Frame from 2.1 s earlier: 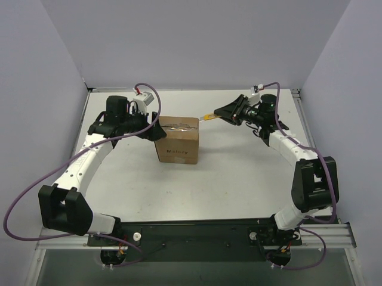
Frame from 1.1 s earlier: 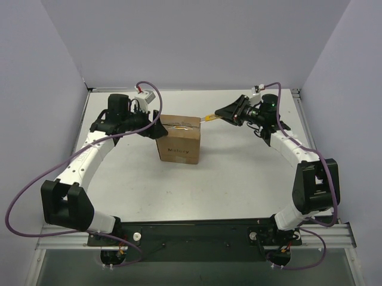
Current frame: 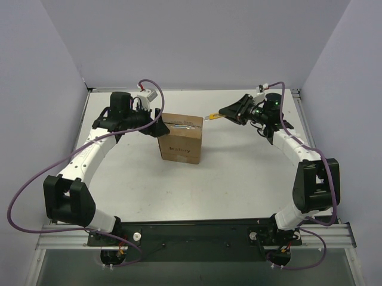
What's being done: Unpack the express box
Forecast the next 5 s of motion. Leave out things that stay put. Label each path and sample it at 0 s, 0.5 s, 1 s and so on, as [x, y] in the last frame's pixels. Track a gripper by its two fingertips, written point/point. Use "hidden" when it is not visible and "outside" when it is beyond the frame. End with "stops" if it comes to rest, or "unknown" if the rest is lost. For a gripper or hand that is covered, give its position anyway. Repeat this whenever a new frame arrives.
yellow utility knife: [221, 115] [221, 115] [221, 114] [221, 114] [221, 114] [224, 111] [224, 113] [225, 114] [224, 111] [224, 108] [229, 112]
robot's left gripper: [158, 126]/[170, 131] [159, 126]/[170, 131] [159, 126]/[170, 131] [159, 126]/[170, 131] [160, 125]/[171, 130] [161, 125]/[172, 130] [162, 124]/[173, 129] [163, 124]/[173, 129] [164, 120]/[175, 128] [184, 117]/[190, 137] [199, 119]/[203, 138]
robot's right gripper: [220, 111]/[221, 113] [218, 111]/[219, 113] [218, 111]/[219, 113] [219, 111]/[220, 113] [219, 111]/[221, 113] [222, 107]/[223, 110] [222, 110]/[223, 112] [222, 111]/[223, 113] [222, 108]/[223, 110] [221, 105]/[222, 107] [229, 107]/[231, 110]

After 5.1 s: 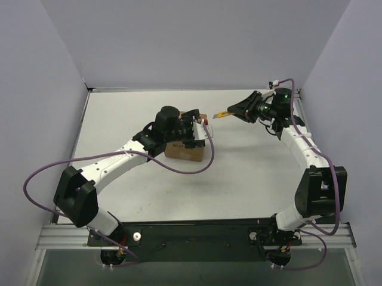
yellow utility knife: [230, 113] [227, 111] [223, 112] [224, 110] [224, 109] stops
robot's right gripper: [229, 109]/[230, 111] [224, 108]/[226, 111] [221, 109]/[222, 111] [221, 108]/[223, 110] [221, 106]/[223, 109] [222, 104]/[223, 107] [223, 102]/[225, 105] [221, 103]/[222, 105] stops

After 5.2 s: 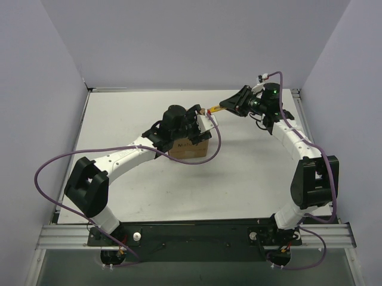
brown cardboard box: [187, 133] [188, 133] [190, 133] [192, 133] [192, 132] [192, 132] [192, 133] [189, 132] [177, 127] [179, 125] [181, 123]
yellow utility knife: [223, 107] [225, 108] [229, 109] [232, 110] [233, 109] [233, 110] [232, 111] [231, 114] [229, 123] [244, 135] [260, 148]
robot's left gripper: [201, 115]/[208, 132] [203, 114]/[210, 131] [205, 113]/[212, 129] [208, 112]/[215, 128] [208, 112]/[215, 127] [207, 113]/[214, 127] [206, 113]/[213, 127] [203, 111]/[211, 125] [187, 103]/[197, 116] [191, 114]/[199, 129] [172, 102]/[182, 116]
robot's right gripper: [220, 104]/[222, 106] [222, 106]/[224, 108] [225, 107]/[227, 109] [228, 108]/[230, 110] [229, 107]/[231, 109] [229, 109]/[230, 111] [229, 110]/[230, 112] [227, 114]/[229, 116] [227, 122]/[228, 124] [239, 121]/[241, 121] [253, 146]/[256, 144]

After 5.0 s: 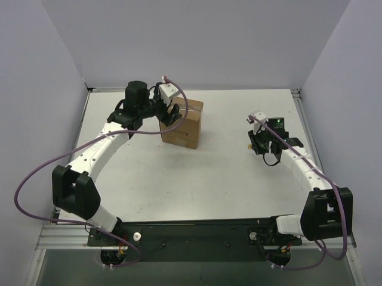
yellow utility knife: [260, 148] hidden hidden [254, 132] [250, 127] [241, 113] [229, 103] [222, 109] [218, 112] stops
robot's left gripper: [172, 101]/[182, 114] [169, 94]/[178, 107] [172, 92]/[180, 105] [185, 92]/[187, 107] [191, 102]/[191, 107] [190, 103]/[191, 105] stops
robot's right gripper: [253, 147]/[257, 145] [255, 147]/[258, 145] [252, 142]/[255, 140] [248, 134]/[252, 132] [245, 129]/[248, 127] [237, 102]/[240, 102] [227, 100]/[228, 101] [219, 109]/[220, 110] [216, 110]/[217, 112] [215, 110]/[216, 112] [217, 108]/[218, 110]

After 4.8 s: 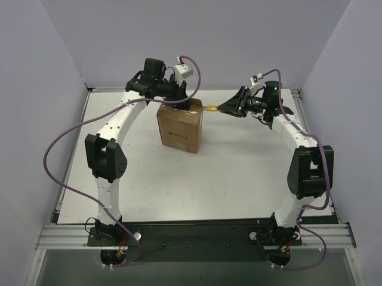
brown cardboard box: [180, 125] [180, 125] [181, 125] [181, 125] [181, 123] [179, 125] [183, 127] [188, 134] [189, 134] [188, 132] [190, 139]
yellow utility knife: [220, 108] [216, 109] [217, 112] [220, 116] [237, 132] [262, 158] [273, 162] [273, 162] [273, 162] hidden hidden
robot's left gripper: [190, 101]/[190, 102] [190, 101]/[190, 102] [190, 100]/[191, 100] [190, 99]/[191, 100] [189, 97]/[189, 97] [187, 101]/[187, 102] [182, 103]/[183, 103] [185, 108]/[186, 108] [187, 110]/[187, 110] [186, 109]/[187, 109] [188, 114]/[188, 114]
robot's right gripper: [218, 108]/[219, 110] [215, 108]/[217, 110] [214, 111]/[216, 113] [218, 114]/[219, 116] [232, 131]/[234, 132] [239, 155]/[255, 145] [198, 138]/[205, 119] [190, 133]/[195, 111] [193, 135]/[196, 119] [211, 153]/[211, 149] [212, 146]/[213, 143]

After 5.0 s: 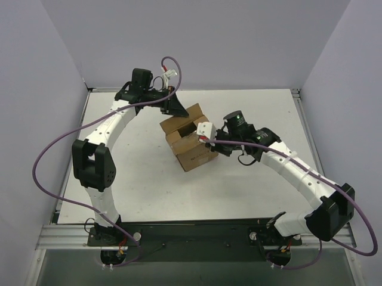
brown cardboard box: [190, 139] [189, 137] [187, 136] [186, 135] [187, 136] [184, 139] [183, 138] [182, 142] [181, 149] [184, 148] [188, 147]
robot's left gripper: [188, 114]/[189, 114] [189, 116]/[189, 116] [188, 117]/[188, 117] [188, 117]/[188, 117] [189, 118]/[189, 118] [189, 122]/[190, 122] [188, 120]/[188, 120] [189, 125]/[189, 125] [192, 139]/[192, 139] [193, 137]/[193, 137] [200, 149]/[200, 149]
robot's right gripper: [213, 149]/[213, 146] [191, 109]/[202, 96] [192, 137]/[205, 122] [214, 122]/[225, 111] [195, 133]/[210, 117] [197, 140]/[212, 124] [214, 127]/[230, 112] [216, 132]/[231, 124] [214, 138]/[229, 132] [231, 129]/[249, 124] [234, 134]/[252, 130]

